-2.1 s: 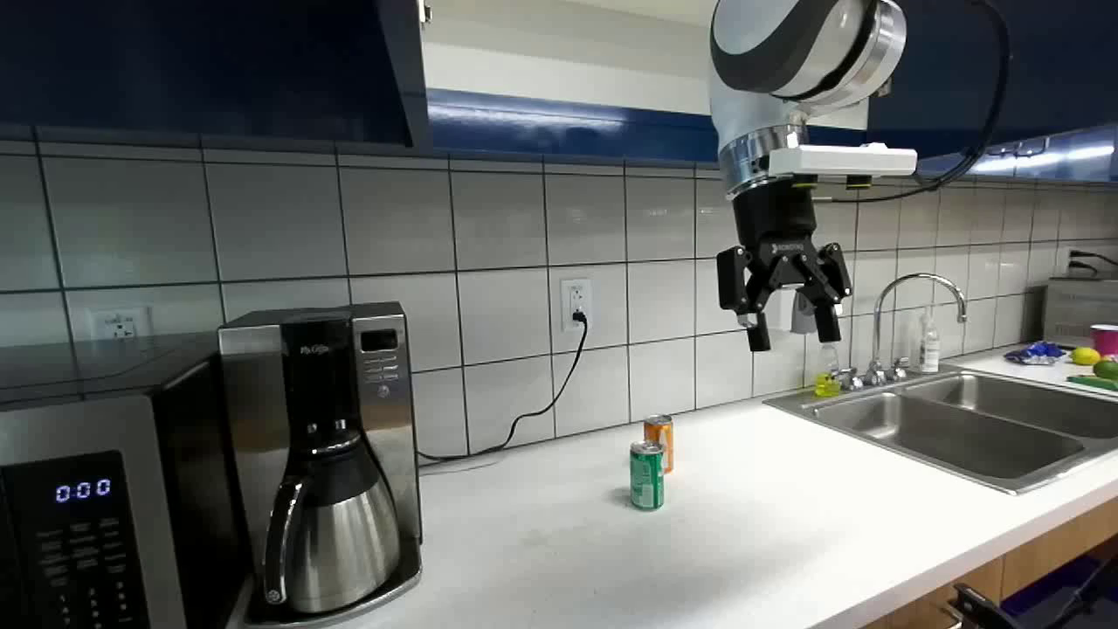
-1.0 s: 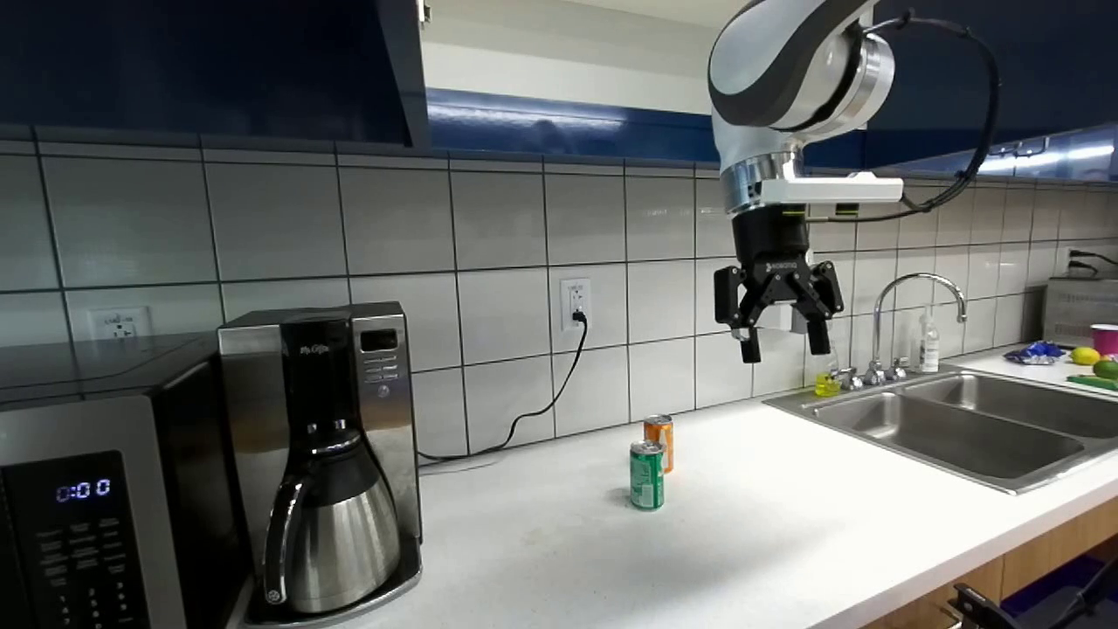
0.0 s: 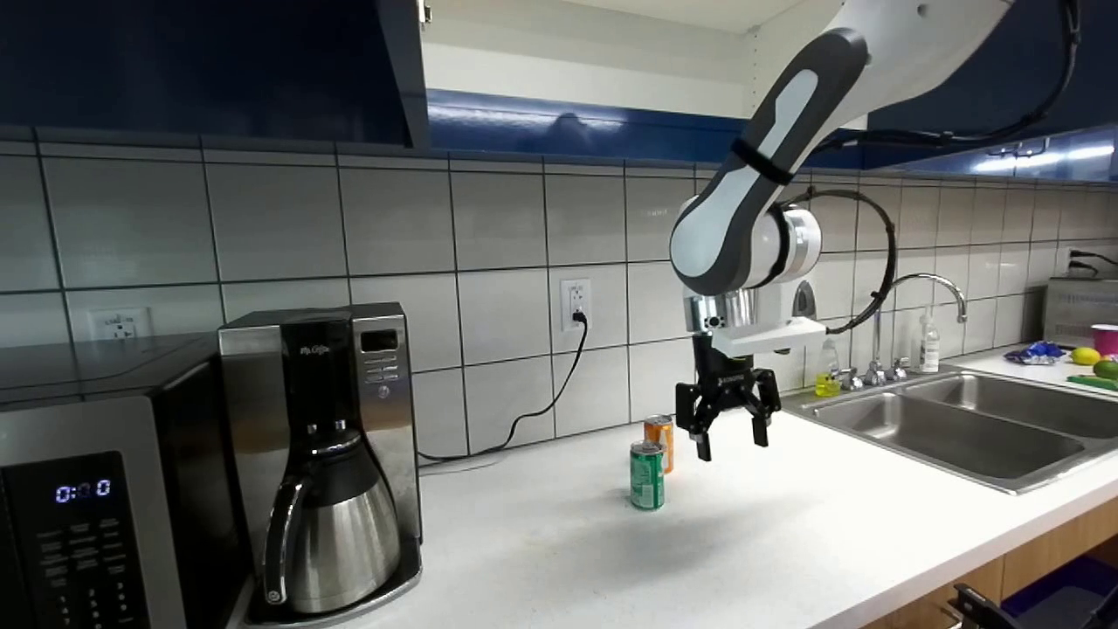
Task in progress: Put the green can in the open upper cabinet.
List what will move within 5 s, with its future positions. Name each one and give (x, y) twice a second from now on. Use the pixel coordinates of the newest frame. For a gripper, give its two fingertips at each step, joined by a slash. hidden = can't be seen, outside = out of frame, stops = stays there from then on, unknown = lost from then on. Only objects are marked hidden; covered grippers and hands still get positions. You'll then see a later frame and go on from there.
green can: (646, 475) (646, 475) (646, 475) (646, 475) (646, 475) (646, 475) (644, 475) (646, 477) (660, 480) (660, 467) (657, 440)
gripper: (759, 444)/(710, 458) (730, 468)/(682, 482) (704, 481)/(659, 495) (684, 479)/(642, 494) (667, 468)/(626, 482) (662, 466)/(622, 482) (653, 468)/(627, 479) (657, 468)/(630, 479) (675, 473)/(646, 484) (674, 462)/(646, 474) (666, 436)/(637, 447)

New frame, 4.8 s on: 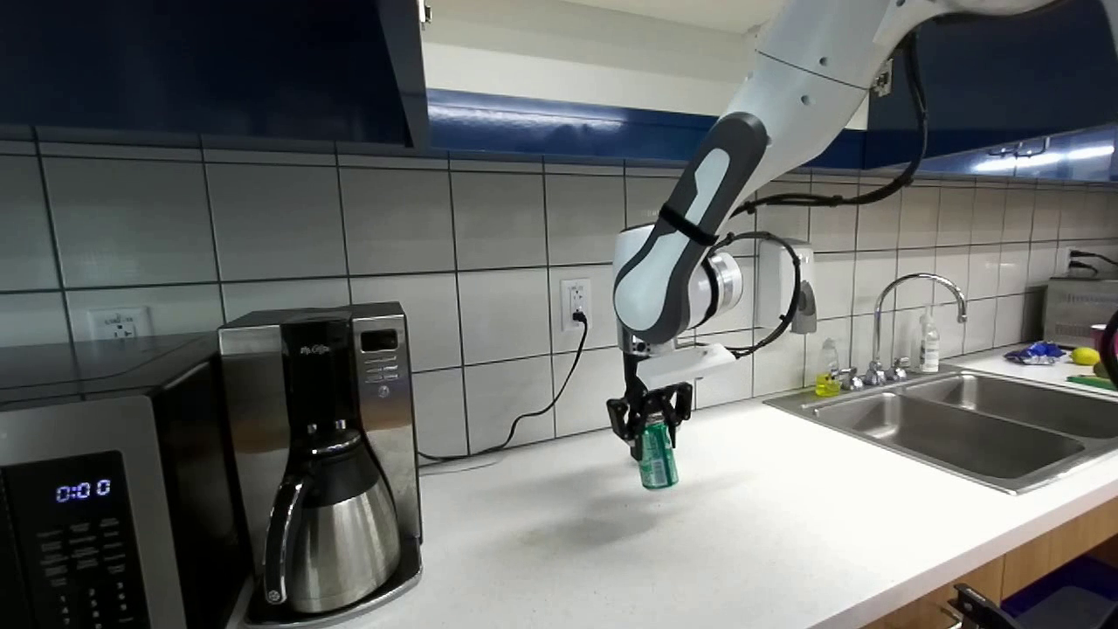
green can: (655, 453) (661, 422) (667, 392) (676, 353) (676, 299) (670, 239) (656, 181) (648, 125) (640, 89) (630, 64) (618, 51)
gripper: (669, 447)/(639, 458) (668, 421)/(638, 432) (679, 389)/(647, 399) (691, 349)/(658, 359) (693, 297)/(658, 305) (685, 238)/(649, 243) (671, 182)/(634, 184) (663, 127)/(625, 126) (659, 89)/(619, 86) (649, 63)/(608, 58) (636, 49)/(595, 42)

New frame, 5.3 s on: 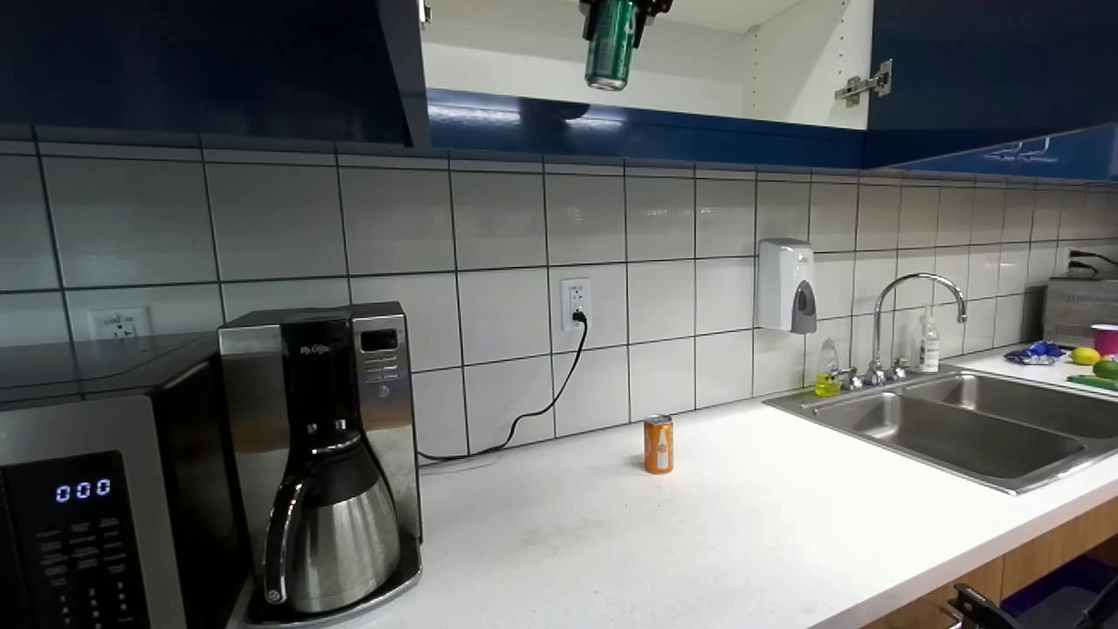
green can: (611, 44) (606, 37) (601, 42) (596, 55) (591, 61) stops
gripper: (631, 47)/(590, 40) (625, 36)/(584, 30) (620, 46)/(580, 41) (615, 61)/(576, 57) (611, 69)/(573, 66) (608, 71)/(570, 68) (615, 69)/(559, 65) (614, 64)/(557, 60) (616, 56)/(558, 51) (620, 41)/(561, 35) (625, 31)/(564, 23)

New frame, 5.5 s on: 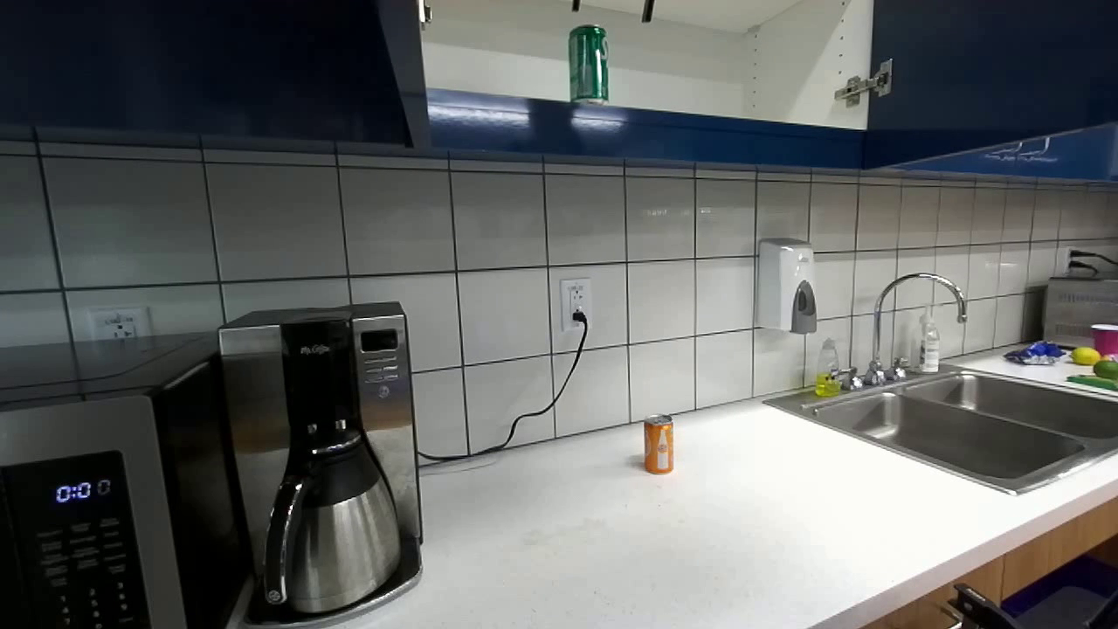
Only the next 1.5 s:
gripper: (643, 22)/(579, 12) (685, 39)/(617, 33) (714, 75)/(644, 70) (743, 122)/(674, 121)

